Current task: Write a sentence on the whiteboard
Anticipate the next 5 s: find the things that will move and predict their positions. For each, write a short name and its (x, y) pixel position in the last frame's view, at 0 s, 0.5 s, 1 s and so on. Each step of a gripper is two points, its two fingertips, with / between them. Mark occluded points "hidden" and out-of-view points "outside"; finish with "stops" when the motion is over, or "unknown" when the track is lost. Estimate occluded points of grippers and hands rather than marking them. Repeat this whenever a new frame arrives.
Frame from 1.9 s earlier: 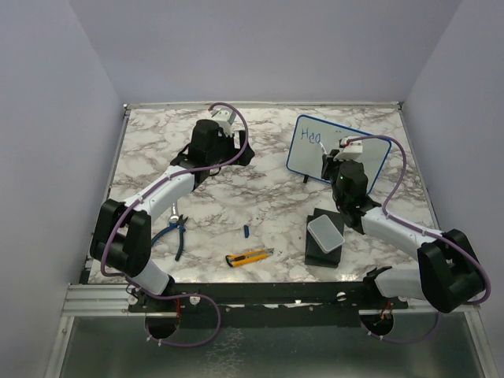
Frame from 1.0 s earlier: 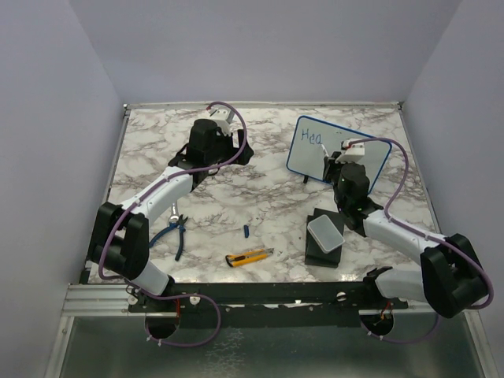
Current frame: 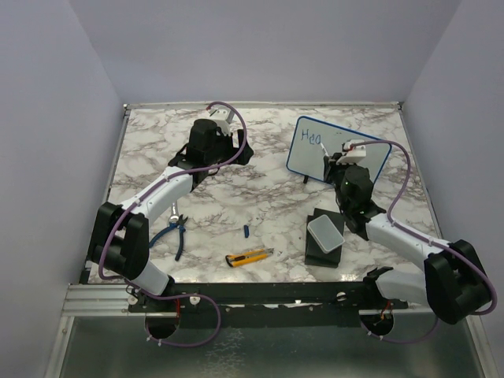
white marker pen: (327, 154) (328, 150) (330, 149) (329, 153) (329, 156) (328, 158) (332, 154) (334, 152) (334, 153) (334, 154) (338, 154)
robot's right gripper: (328, 156)/(329, 156) (329, 151)/(330, 151) (331, 151)/(332, 151) (331, 155)/(331, 155) (329, 159)/(330, 159) (330, 158)/(331, 158) (334, 155)/(335, 155) (337, 152)/(338, 152) (335, 155)/(336, 155) (335, 156)/(336, 156) (340, 155)/(341, 155)

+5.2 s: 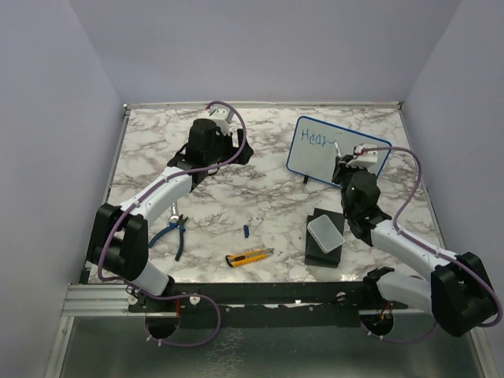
white marker pen: (339, 154) (336, 153) (337, 152) (336, 155) (337, 158) (341, 156) (344, 154) (349, 154) (354, 154) (352, 157) (348, 161)
robot's right gripper: (340, 156)/(341, 156) (337, 154)/(338, 154) (338, 154)/(339, 154) (337, 156)/(338, 156) (337, 161)/(337, 161) (338, 162)/(339, 162) (343, 159)/(344, 159) (351, 156)/(352, 156) (355, 156)/(356, 157) (353, 159)/(354, 159) (349, 165)/(350, 165)

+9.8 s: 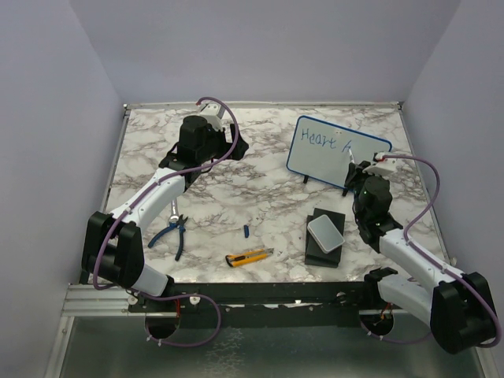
white marker pen: (352, 161) (349, 167) (353, 166) (356, 165) (356, 163) (354, 163) (357, 166) (358, 165) (358, 165) (360, 161) (369, 159)
robot's right gripper: (354, 163)/(355, 164) (351, 169)/(352, 170) (356, 166)/(357, 166) (358, 168)/(359, 168) (357, 165)/(358, 166) (355, 166)/(355, 166) (358, 168)/(359, 168) (358, 168)/(359, 168) (359, 166)/(359, 167) (361, 163)/(362, 163) (370, 162)/(370, 162)

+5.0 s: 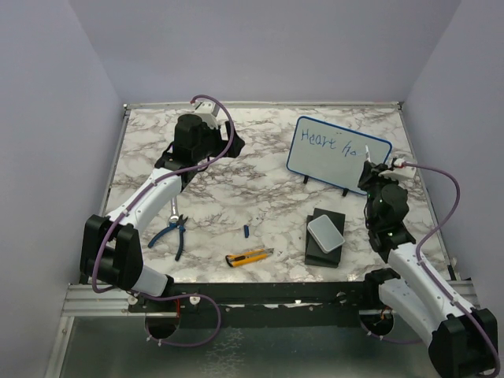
white marker pen: (369, 159) (365, 159) (365, 159) (364, 159) (361, 165) (362, 166) stops
robot's right gripper: (369, 162)/(370, 162) (366, 162)/(367, 162) (365, 161)/(366, 161) (366, 162)/(367, 162) (363, 167)/(364, 168) (363, 170)/(364, 171) stops

